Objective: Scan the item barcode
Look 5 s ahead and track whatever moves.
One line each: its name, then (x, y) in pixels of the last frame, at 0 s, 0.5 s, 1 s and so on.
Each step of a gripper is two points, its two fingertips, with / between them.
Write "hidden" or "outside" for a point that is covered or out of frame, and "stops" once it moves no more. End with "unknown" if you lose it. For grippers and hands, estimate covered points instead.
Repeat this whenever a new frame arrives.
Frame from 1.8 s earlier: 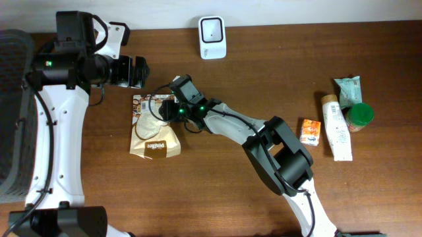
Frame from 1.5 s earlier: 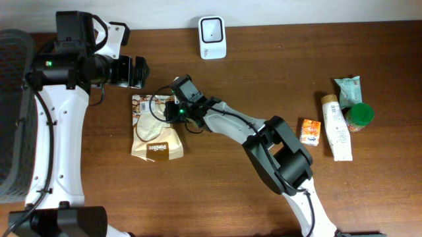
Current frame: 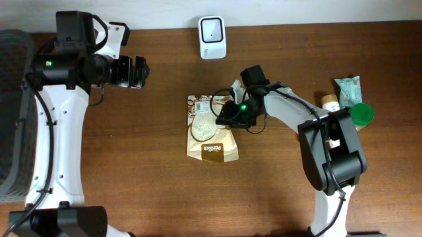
beige and brown food pouch: (211, 128) (202, 129) (199, 127) (213, 114) (219, 120) (224, 125) (228, 129) (228, 129) (226, 130) (222, 131) (218, 128)
robot's left gripper: (112, 68)/(147, 72) (112, 68)/(147, 72) (112, 68)/(147, 72) (112, 68)/(147, 72) (112, 68)/(147, 72) (134, 68)/(162, 71) (183, 101)/(184, 101) (204, 110)/(204, 110) (210, 119)/(210, 119) (207, 118)/(207, 118) (206, 118)/(206, 118)
robot's right gripper: (217, 121)/(227, 124) (204, 120)/(205, 120) (205, 123)/(205, 123) (220, 100)/(220, 101) (225, 104)/(225, 104) (237, 118)/(237, 118) (233, 119)/(238, 121) (233, 119)/(238, 121) (232, 121)/(237, 123) (215, 119)/(220, 122) (213, 122)/(213, 122)

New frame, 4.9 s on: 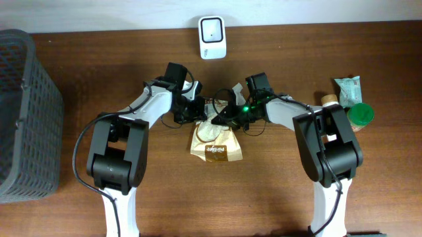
beige and brown food pouch: (216, 131) (227, 118) (240, 105) (251, 83) (228, 37) (230, 37) (232, 37) (239, 43) (265, 73) (290, 104) (311, 128)
robot's left gripper: (206, 118)/(206, 118) (182, 95)/(182, 95) (134, 91)/(161, 83) stops
robot's right gripper: (213, 122)/(213, 122) (214, 122)/(214, 122) (239, 99)/(239, 99) (252, 70)/(252, 70) (233, 29)/(233, 29) (230, 21)/(231, 21) (234, 28)/(234, 27) (230, 27)/(230, 27) (264, 17)/(264, 17) (307, 102)/(307, 102) (317, 122)/(327, 124)

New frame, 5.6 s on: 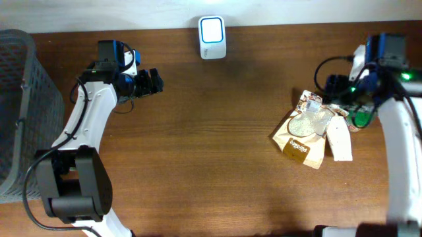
robot's left gripper: (133, 91)/(160, 83) (133, 91)/(160, 83) (133, 91)/(160, 83) (133, 91)/(160, 83) (133, 91)/(160, 83) (133, 91)/(160, 83) (133, 91)/(160, 83) (134, 91)/(161, 83) (115, 69)/(149, 62) (97, 102)/(139, 106) (109, 145)/(146, 151)
robot's right gripper: (321, 94)/(351, 101) (340, 121)/(388, 128) (343, 129)/(391, 136) (310, 139)/(347, 139) (299, 143)/(332, 143) stops

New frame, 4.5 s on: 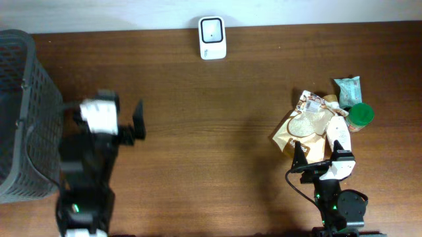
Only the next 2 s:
robot's left gripper: (97, 102)/(139, 106) (109, 145)/(146, 151) (109, 150)/(145, 155) stops

